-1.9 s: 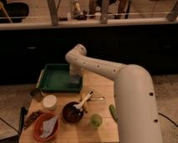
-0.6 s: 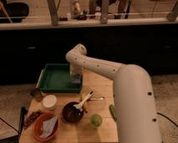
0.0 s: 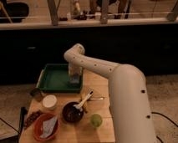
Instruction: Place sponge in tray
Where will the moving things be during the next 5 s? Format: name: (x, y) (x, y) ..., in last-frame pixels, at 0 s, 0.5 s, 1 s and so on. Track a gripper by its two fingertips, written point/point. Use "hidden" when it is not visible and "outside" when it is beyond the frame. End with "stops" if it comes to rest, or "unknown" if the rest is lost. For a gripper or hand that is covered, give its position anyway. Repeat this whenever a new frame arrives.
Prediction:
gray-blue sponge: (75, 79) (72, 80) (70, 80) (69, 80) (68, 80) (69, 81) (70, 81) stops
robot's right gripper: (75, 77)/(74, 77) (72, 78)/(71, 78) (70, 79)/(69, 79) (69, 79)/(68, 80) (71, 80)/(66, 80) (75, 79)/(61, 81) (76, 79)/(60, 81) stops

